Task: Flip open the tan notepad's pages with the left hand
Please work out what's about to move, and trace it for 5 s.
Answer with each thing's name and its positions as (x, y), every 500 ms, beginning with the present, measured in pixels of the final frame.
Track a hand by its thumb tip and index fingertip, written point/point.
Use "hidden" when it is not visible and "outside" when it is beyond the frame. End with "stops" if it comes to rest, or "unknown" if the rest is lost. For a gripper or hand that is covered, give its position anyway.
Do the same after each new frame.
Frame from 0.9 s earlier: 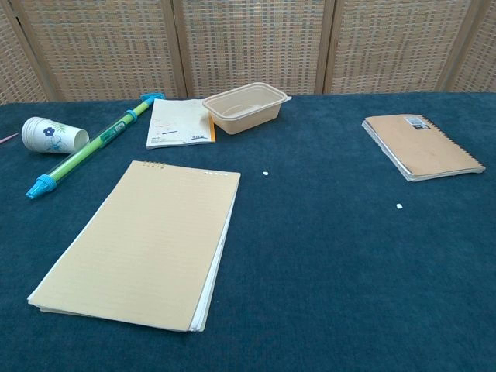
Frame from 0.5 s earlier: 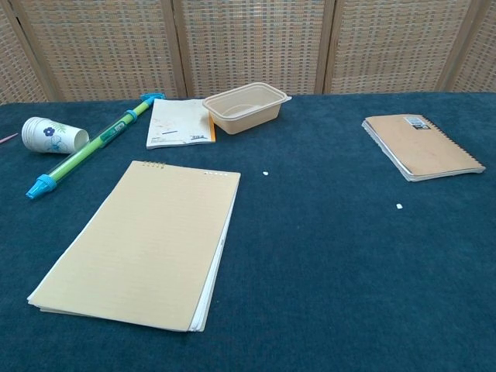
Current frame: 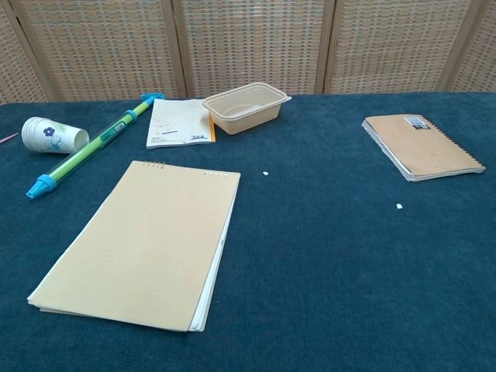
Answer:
large tan notepad: (143, 245) (143, 245) (143, 245) (143, 245) (145, 241) (153, 230) (159, 222) (165, 209) (155, 222) (134, 255) (103, 288)
left robot hand: outside (7, 257)/(58, 153) (48, 303)/(109, 202) (80, 325)/(144, 232) (98, 311)/(154, 234) (109, 283)/(159, 231) (117, 255)/(162, 209) (128, 209)/(153, 201) (105, 179)/(130, 170) (57, 193)/(91, 180) (0, 235)/(37, 212)

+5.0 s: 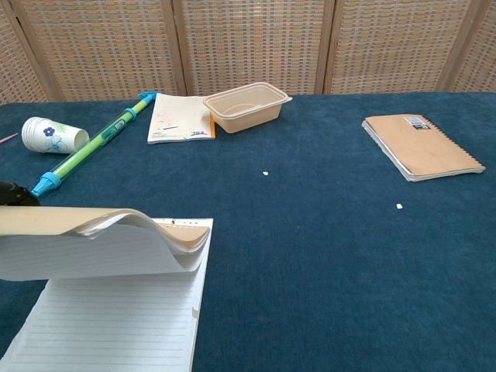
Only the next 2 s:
large tan notepad: (103, 288) (95, 254) (101, 223) (108, 215) (135, 239)
left robot hand: (0, 235)/(37, 212) (21, 157)/(53, 145) (59, 98)/(78, 87) (80, 102)/(93, 70) (74, 121)/(97, 67)

